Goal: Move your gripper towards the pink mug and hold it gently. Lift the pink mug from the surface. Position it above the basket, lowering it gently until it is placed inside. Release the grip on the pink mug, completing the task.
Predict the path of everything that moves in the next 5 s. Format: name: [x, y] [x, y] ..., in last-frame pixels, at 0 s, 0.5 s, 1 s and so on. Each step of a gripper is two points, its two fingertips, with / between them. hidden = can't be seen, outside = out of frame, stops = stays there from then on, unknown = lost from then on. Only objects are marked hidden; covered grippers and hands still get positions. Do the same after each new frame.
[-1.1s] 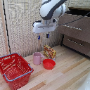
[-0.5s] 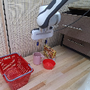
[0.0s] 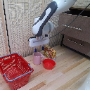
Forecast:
pink mug: [38, 58] [37, 58] [36, 58] [36, 57] [36, 55] [37, 48] [35, 42] [27, 45] [19, 48] [12, 53] [12, 64]
gripper: [44, 50]/[37, 51] [44, 53]/[37, 55] [43, 55]/[37, 57] [42, 55]/[37, 57] [40, 54]/[39, 54] [41, 47]/[41, 47] [39, 38]/[39, 38] [32, 34]/[32, 34] [23, 36]/[22, 36] [15, 51]/[15, 51] [15, 63]/[15, 63]

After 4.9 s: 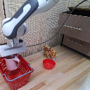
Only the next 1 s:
pink mug: [12, 63] [12, 68] [11, 69]
red plastic basket: [15, 71] [16, 71] [13, 72]
gripper: [15, 61]/[15, 61] [15, 64]/[13, 64] [17, 59]/[9, 61]

